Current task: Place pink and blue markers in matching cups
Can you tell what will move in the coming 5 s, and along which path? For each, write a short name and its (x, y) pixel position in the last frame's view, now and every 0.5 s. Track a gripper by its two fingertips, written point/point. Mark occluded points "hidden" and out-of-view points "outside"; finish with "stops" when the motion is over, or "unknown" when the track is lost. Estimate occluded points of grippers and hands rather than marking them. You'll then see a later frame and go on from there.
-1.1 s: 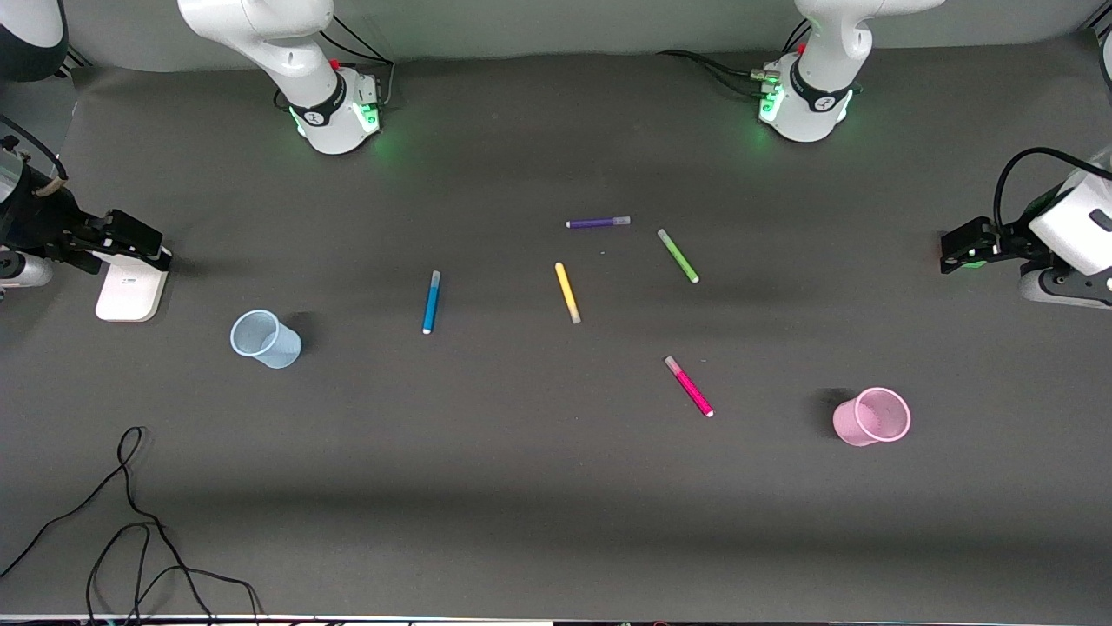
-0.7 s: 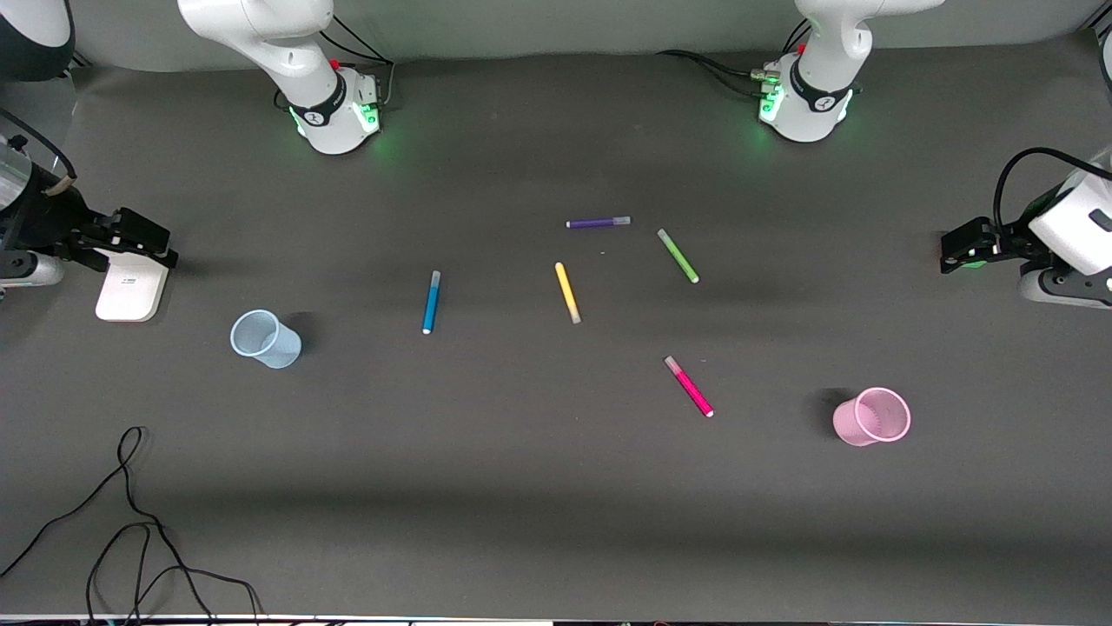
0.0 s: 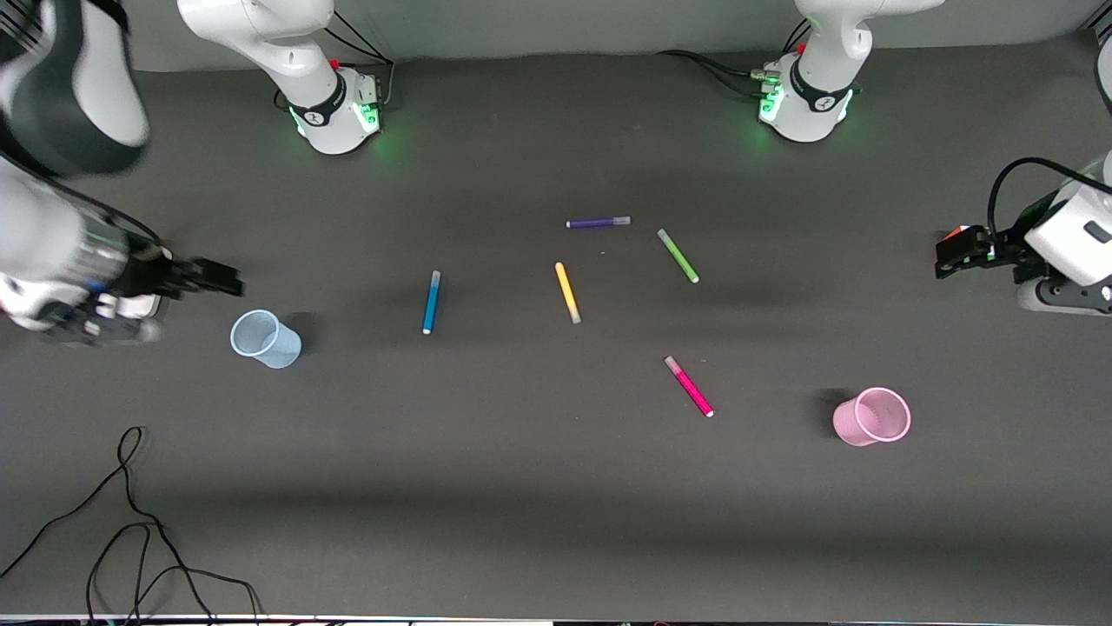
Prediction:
pink marker: (690, 386) (690, 386) (690, 386) (690, 386) (690, 386) hidden hidden hidden hidden (846, 351) (882, 329)
robot's left gripper: (940, 272)/(1012, 278) (833, 320)/(898, 308) (706, 364)/(759, 335) (688, 405)/(734, 375) (680, 405)/(722, 379) (665, 384)/(706, 363) (663, 376)/(700, 357) (676, 371)/(684, 367) (683, 373)/(691, 369) (784, 350)/(793, 345) (874, 301)/(885, 299)
robot's right gripper: (180, 292)/(237, 288) (311, 334)/(360, 335) (376, 347)/(420, 355) (396, 336)/(438, 344) (405, 329)/(443, 336) (416, 327)/(441, 332) (426, 329)/(434, 330) (414, 331)/(414, 331) (383, 318)/(402, 322) (401, 307)/(440, 317) (412, 313)/(441, 321)

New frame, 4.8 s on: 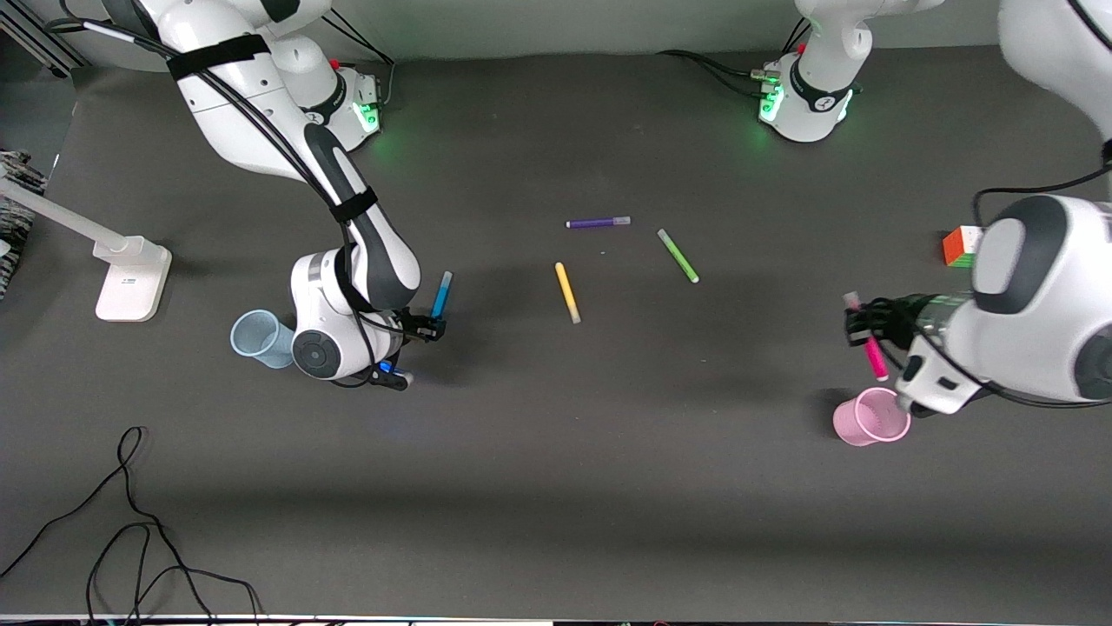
blue marker: (440, 301) (440, 303) (442, 303) (443, 303) (443, 303) (411, 306) (331, 314) (235, 330) (228, 337) (244, 336) (254, 340)
pink marker: (867, 337) (903, 317) (902, 337) (896, 358) (887, 378) (884, 387) (881, 391) (873, 408) stops
robot's left gripper: (848, 316)/(859, 312) (894, 292)/(905, 291) (897, 312)/(908, 311) (892, 337)/(902, 336) (878, 355)/(888, 355) (877, 366)/(886, 366) (874, 367)/(886, 366) (860, 372)/(909, 370) (905, 372)/(963, 370) (959, 322)/(1029, 322) (955, 285)/(1029, 285)
robot's right gripper: (409, 311)/(439, 319) (418, 317)/(442, 324) (430, 318)/(440, 321) (429, 317)/(442, 321) (431, 319)/(440, 322) (425, 318)/(433, 320) (308, 334)/(317, 334) (216, 343)/(226, 342) (212, 351)/(222, 349) (228, 348)/(237, 346) (214, 343)/(255, 336)

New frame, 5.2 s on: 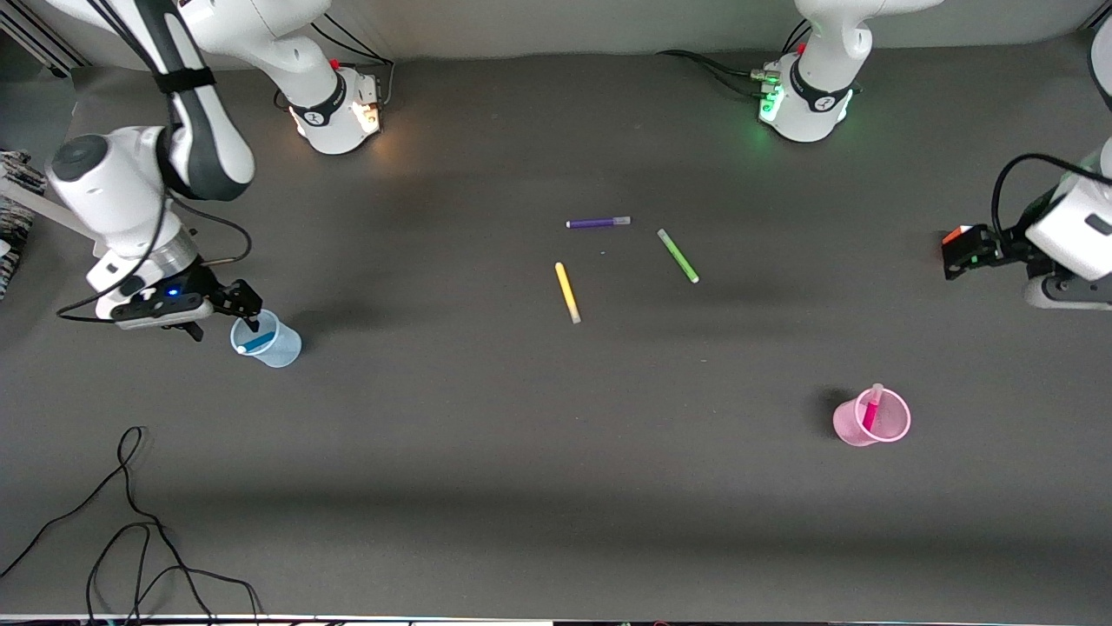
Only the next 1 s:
robot's left gripper: (950, 275)/(1026, 276) (941, 252)/(1016, 255) (940, 250)/(1016, 252)
robot's right gripper: (205, 339)/(255, 330) (159, 309)/(217, 299) (130, 251)/(192, 241)

